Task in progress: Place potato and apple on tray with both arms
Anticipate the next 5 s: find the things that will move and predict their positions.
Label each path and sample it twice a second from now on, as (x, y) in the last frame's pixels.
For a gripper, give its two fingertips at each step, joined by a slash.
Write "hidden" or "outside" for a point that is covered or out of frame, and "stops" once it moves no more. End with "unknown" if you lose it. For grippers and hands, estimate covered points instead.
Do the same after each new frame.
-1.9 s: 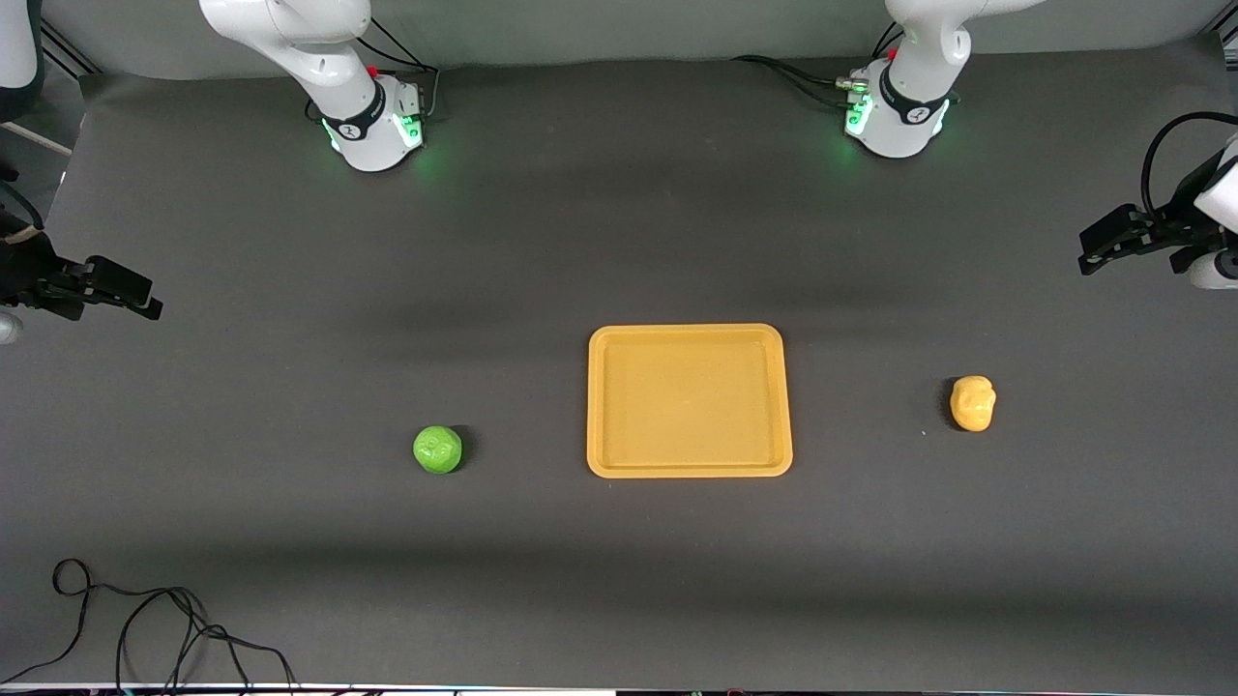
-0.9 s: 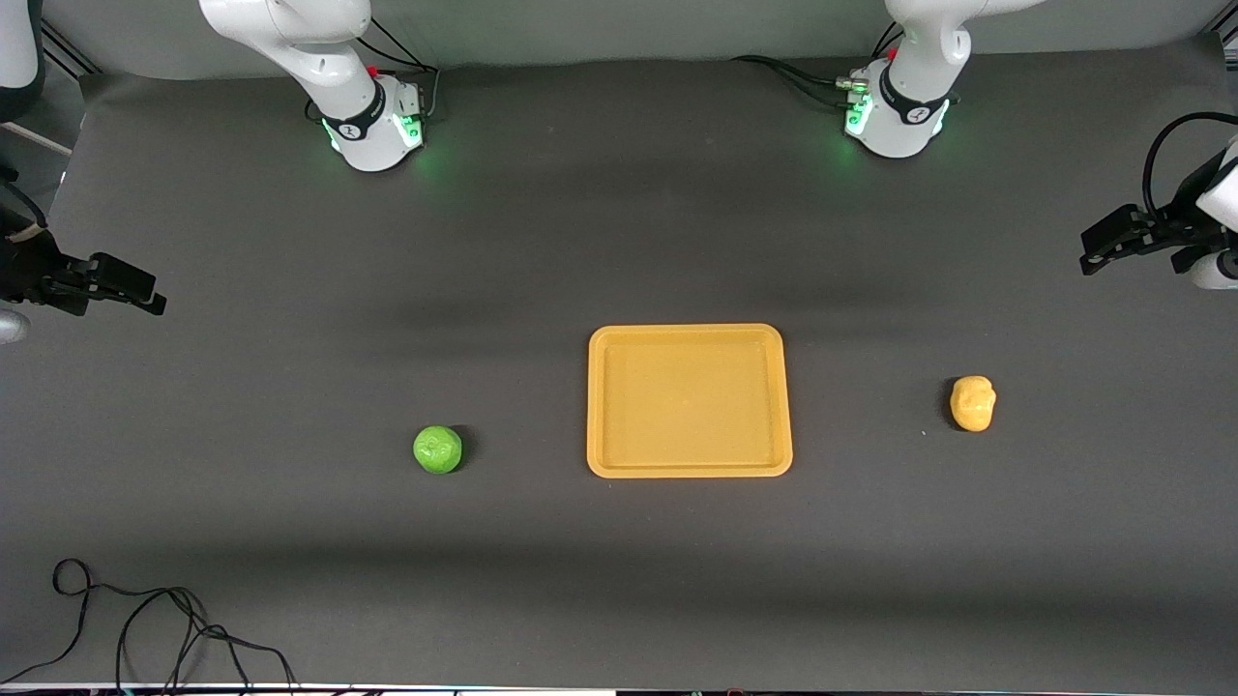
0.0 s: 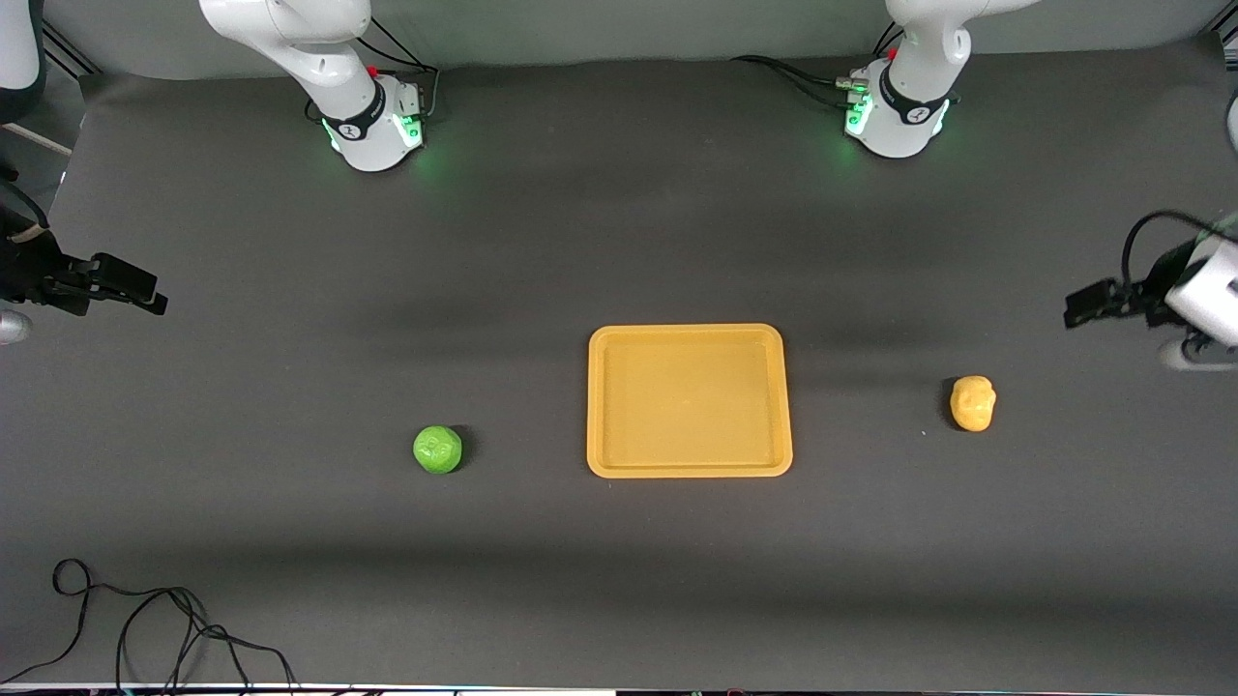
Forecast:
yellow potato: (973, 402) (973, 402) (973, 402) (973, 402) (973, 402) (974, 403) (979, 404) (984, 385) (947, 369) (860, 377) (773, 386)
robot's left gripper: (1072, 319)/(1148, 317) (1023, 400)/(1089, 404) (991, 416)/(1051, 421) (979, 412)/(1035, 416) (973, 407)/(1029, 410) (957, 404)/(1008, 405) (959, 406)/(993, 407) (993, 386)/(1034, 388) (911, 351)/(958, 357) (794, 372)/(835, 372) (751, 393)/(788, 390)
robot's right gripper: (89, 308)/(161, 308) (89, 308)/(161, 308) (89, 308)/(161, 308) (90, 308)/(162, 307) (91, 307)/(162, 306) (90, 307)/(162, 306) (89, 307)/(162, 306) (90, 307)/(162, 306) (90, 307)/(162, 306) (91, 307)/(163, 306) (122, 310)/(195, 306)

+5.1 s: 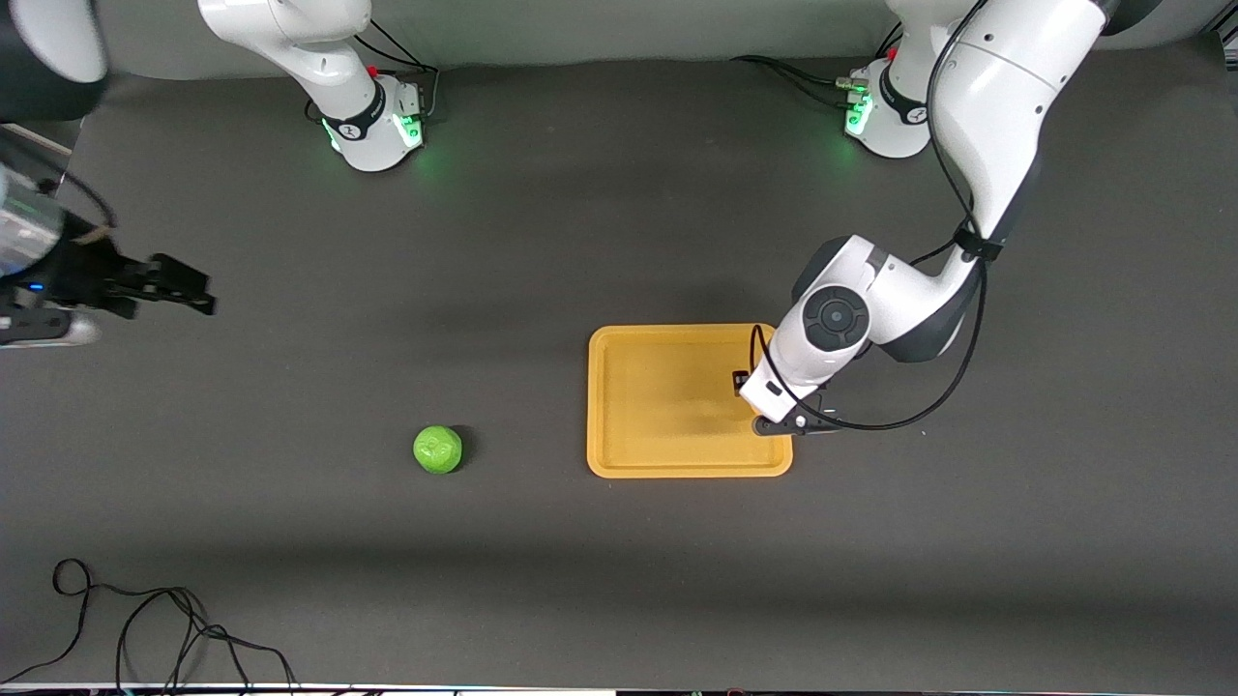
green apple: (437, 449) (437, 449) (437, 449) (437, 449) (437, 449) (440, 449) (443, 449) (466, 432) (503, 402) (539, 372) (591, 365)
robot's left gripper: (749, 393)/(785, 390) (738, 389)/(774, 386) (738, 393)/(773, 390) (736, 401)/(788, 395) (852, 397)/(920, 392) (1021, 338)/(1099, 336) (1027, 305)/(1106, 302) (1032, 305)/(1109, 301) (1041, 301)/(1118, 297) stops
robot's right gripper: (139, 312)/(211, 308) (264, 335)/(338, 326) (317, 376)/(387, 366) (369, 422)/(429, 415) (399, 441)/(454, 437) (413, 445)/(464, 442) (416, 450)/(467, 446) (422, 452)/(463, 450) (385, 442)/(431, 438) (452, 374)/(506, 373) (592, 355)/(642, 354)

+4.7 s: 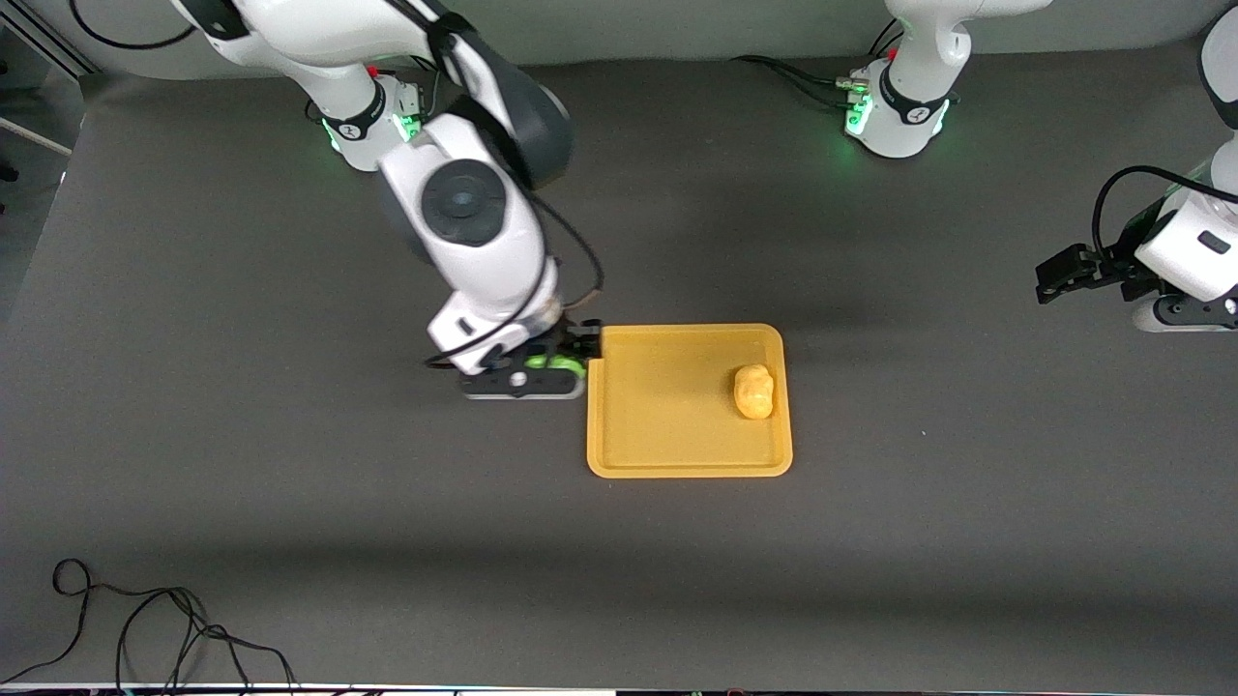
green apple: (555, 360) (618, 368) (681, 377) (677, 398) (675, 407) stops
robot's right gripper: (526, 363)/(578, 363) (633, 351)/(681, 348) (659, 382)/(700, 379) (652, 398)/(693, 396) (652, 404)/(692, 402) (640, 388)/(696, 388) (549, 347)/(619, 348) (333, 340)/(414, 334) (165, 317)/(246, 310) (90, 312)/(169, 310) (77, 302)/(156, 303)

